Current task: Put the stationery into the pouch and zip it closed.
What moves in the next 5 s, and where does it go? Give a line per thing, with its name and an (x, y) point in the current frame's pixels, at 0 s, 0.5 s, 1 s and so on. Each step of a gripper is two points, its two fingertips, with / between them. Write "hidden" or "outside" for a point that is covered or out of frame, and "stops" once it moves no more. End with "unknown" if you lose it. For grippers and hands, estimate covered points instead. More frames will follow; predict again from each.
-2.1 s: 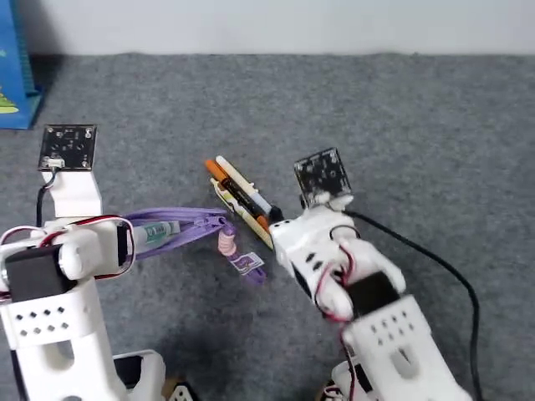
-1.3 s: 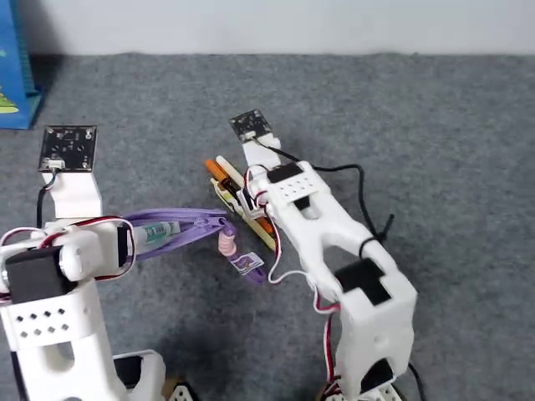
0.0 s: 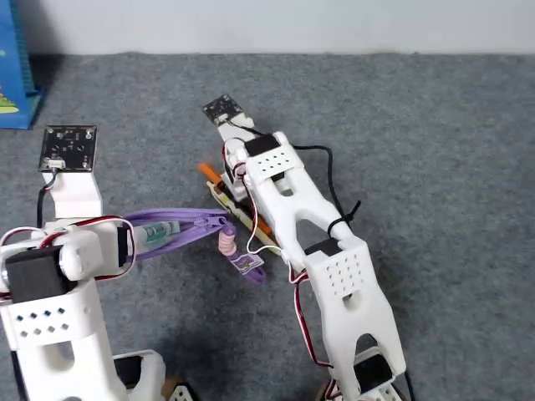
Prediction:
cream and white pen: (256, 192) (283, 208) (306, 236) (303, 237) (304, 233) (311, 218) (297, 231) (246, 242) (195, 217) (171, 214) (160, 239)
right gripper: (239, 179)/(249, 173) (266, 192)/(277, 187) (288, 221)/(301, 215) (285, 223)/(298, 215) (285, 219)/(298, 212) (291, 200)/(305, 193) (278, 212)/(297, 203) (232, 237)/(253, 216) (183, 210)/(213, 189) (155, 214)/(177, 198) (196, 198)/(235, 165)

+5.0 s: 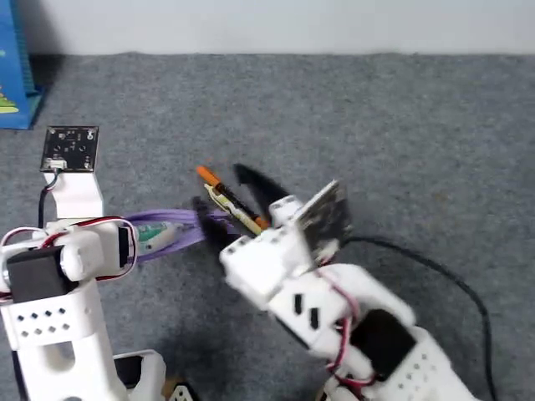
orange and black marker: (235, 200) (235, 200) (235, 200) (238, 195) (249, 192) (273, 202) (298, 223) (306, 233) (306, 233) (315, 240) (308, 236)
right gripper: (196, 198)/(235, 165) (248, 209)/(276, 194) (236, 203)/(258, 189) (232, 199)/(250, 187) (241, 197)/(255, 187) (266, 206)/(278, 199) (292, 225)/(303, 218) (297, 229)/(308, 222) (293, 222)/(304, 216) (293, 216)/(304, 210) (282, 217)/(303, 203)

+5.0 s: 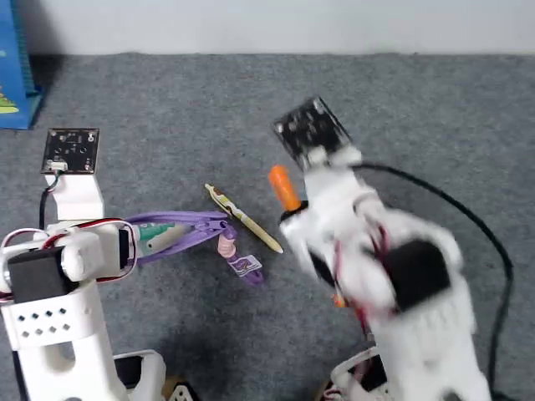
cream and white pen: (160, 241) (160, 241) (160, 241) (160, 241) (158, 241) (157, 241) (150, 243) (141, 246) stops
orange and black marker: (308, 236) (274, 225) (239, 199) (187, 198) (178, 221) (171, 237) (166, 240) (159, 243) stops
yellow patterned pen: (244, 219) (244, 219) (244, 219) (244, 219) (244, 219) (244, 219) (244, 219) (253, 222) (277, 228) (298, 236) (311, 249)
purple mesh zipper pouch: (162, 238) (162, 238) (162, 238) (162, 238) (162, 238) (162, 238) (156, 239) (148, 243) (148, 245) stops
green and white glue stick: (150, 232) (150, 232) (150, 232) (150, 232) (150, 232) (150, 232) (144, 234) (136, 236) stops
left gripper: (111, 248)/(120, 248) (111, 248)/(120, 248) (111, 248)/(120, 248) (111, 248)/(120, 248) (111, 248)/(120, 248) (111, 248)/(120, 248) (106, 251)/(115, 250) (98, 256)/(107, 255) stops
right gripper: (282, 217)/(303, 203) (261, 213)/(283, 199) (229, 189)/(259, 177) (176, 192)/(204, 177) (161, 216)/(184, 186) (173, 224)/(196, 187) (229, 214)/(258, 189) (252, 230)/(277, 212) (273, 233)/(290, 221) (291, 234)/(301, 228) (295, 233)/(304, 226)

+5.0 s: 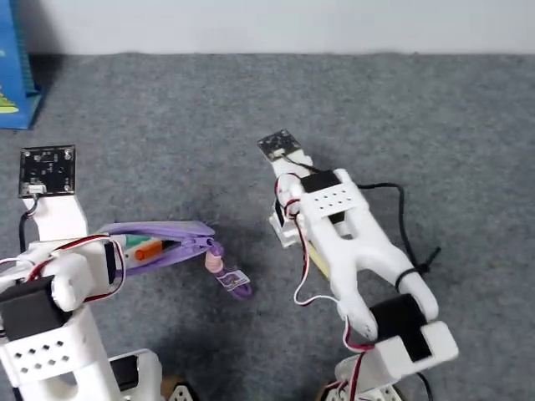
cream and white pen: (140, 250) (140, 250) (148, 246) (155, 243) (155, 222) stops
orange and black marker: (159, 246) (159, 246) (164, 244) (170, 241) (167, 221) stops
yellow patterned pen: (311, 249) (308, 242) (306, 242) (303, 242) (279, 229) (220, 209) (198, 214) (176, 219) (167, 222) stops
purple mesh zipper pouch: (149, 247) (149, 247) (156, 244) (163, 241) (162, 209) stops
green and white glue stick: (135, 240) (135, 240) (140, 236) (145, 233) (146, 220) stops
left gripper: (99, 259)/(109, 258) (99, 259)/(109, 258) (106, 254)/(115, 254) (113, 249)/(122, 249) (111, 209)/(120, 209) stops
right gripper: (295, 233)/(304, 226) (292, 228)/(301, 221) (285, 230)/(301, 219) (279, 231)/(300, 217) (253, 219)/(273, 204) (199, 203)/(221, 184) (186, 204)/(215, 175) (173, 205)/(209, 166) (184, 211)/(222, 171) (210, 219)/(249, 184) (219, 212)/(236, 202)

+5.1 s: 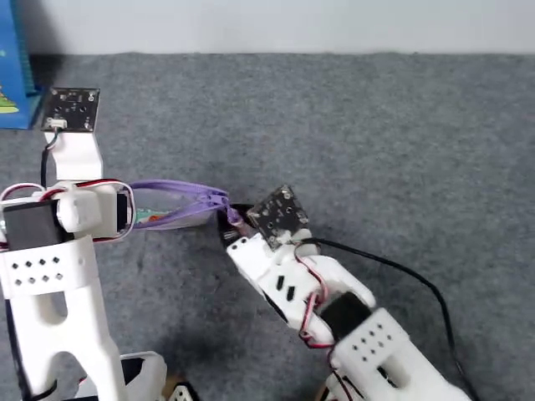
cream and white pen: (155, 219) (155, 218) (155, 218) (155, 218) (155, 218) (155, 218) (155, 218) (155, 220) (159, 218) (182, 212) (237, 231)
orange and black marker: (166, 219) (166, 218) (166, 218) (166, 218) (166, 218) (166, 218) (166, 218) (166, 220) (170, 219) (187, 216) hidden
yellow patterned pen: (167, 221) (167, 221) (167, 221) (167, 221) (167, 221) (167, 221) (167, 221) (167, 222) (171, 222) (191, 220) (229, 236)
purple mesh zipper pouch: (161, 206) (162, 206) (162, 206) (162, 206) (162, 206) (162, 206) (162, 207) (162, 207) (168, 207) (191, 205) (240, 203)
green and white glue stick: (146, 216) (147, 214) (147, 214) (147, 214) (147, 214) (147, 214) (147, 214) (147, 215) (152, 213) (177, 205) hidden
left gripper: (110, 207)/(120, 207) (110, 206)/(120, 206) (110, 206)/(120, 206) (110, 206)/(120, 206) (110, 206)/(120, 206) (110, 206)/(120, 206) (110, 206)/(120, 206) (110, 207)/(120, 207) (116, 203)/(126, 204) (147, 184)/(156, 186) (227, 171)/(282, 200)
right gripper: (220, 210)/(232, 206) (239, 230)/(251, 221) (234, 232)/(252, 220) (224, 227)/(243, 209) (226, 225)/(246, 206) (228, 223)/(249, 204) (223, 226)/(246, 204) (219, 228)/(243, 207) (219, 234)/(236, 222) (223, 264)/(242, 248) (233, 285)/(251, 271)

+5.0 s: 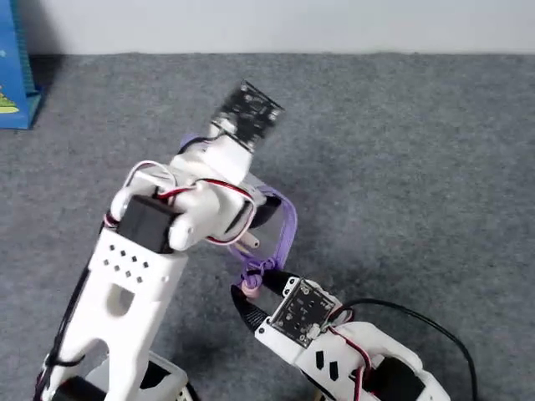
cream and white pen: (237, 231) (232, 234) hidden hidden (181, 246) (179, 242) (177, 238) (179, 238) (180, 237) (180, 225) (189, 185)
orange and black marker: hidden hidden hidden (189, 263) (182, 253) (177, 250) (175, 248) (177, 248) (177, 247) (172, 243) hidden
yellow patterned pen: (229, 236) (227, 236) (222, 241) (200, 256) (190, 249) (190, 246) (188, 243) (190, 242) (191, 241) (185, 232) (191, 198)
purple mesh zipper pouch: (240, 203) (238, 212) (214, 237) (201, 258) (192, 244) (189, 240) (189, 236) (190, 236) (189, 236) (185, 224) (191, 190)
green and white glue stick: hidden hidden hidden hidden (175, 246) (174, 242) (172, 239) (174, 238) (175, 237) (175, 224) (184, 177)
left gripper: (227, 171)/(282, 200) (236, 165)/(291, 205) (210, 154)/(264, 192) (163, 175)/(223, 209) (160, 227)/(212, 264) (156, 249)/(193, 274) (156, 264)/(173, 272) (185, 278)/(195, 284) (199, 282)/(203, 286) (159, 242)/(166, 246) (161, 193)/(169, 198)
right gripper: (233, 285)/(251, 271) (231, 282)/(247, 268) (231, 276)/(245, 262) (235, 258)/(254, 245) (232, 238)/(252, 225) (226, 231)/(248, 219) (225, 228)/(247, 217) (229, 224)/(251, 213) (233, 221)/(254, 210) (236, 222)/(256, 211) (246, 238)/(265, 226)

